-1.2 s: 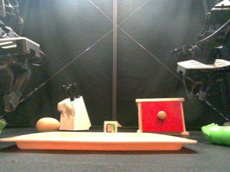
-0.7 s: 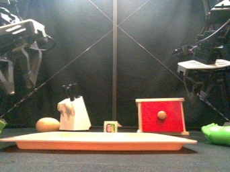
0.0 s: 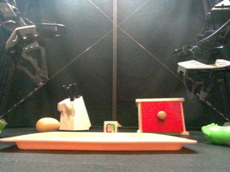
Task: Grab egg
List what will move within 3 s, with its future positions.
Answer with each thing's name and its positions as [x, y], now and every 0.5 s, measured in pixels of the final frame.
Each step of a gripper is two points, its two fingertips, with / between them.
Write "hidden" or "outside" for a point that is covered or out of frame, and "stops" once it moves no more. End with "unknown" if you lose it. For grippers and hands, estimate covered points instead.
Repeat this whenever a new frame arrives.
brown egg: [48, 125] [48, 125] [52, 125] [55, 126] [59, 126] [60, 125] [58, 125]
left gripper: [42, 85]/[47, 81] [50, 99]/[54, 94] [54, 109]/[55, 104] [58, 118]/[56, 114] [61, 126]/[58, 123] [63, 131]/[58, 124] [62, 132]/[59, 126]

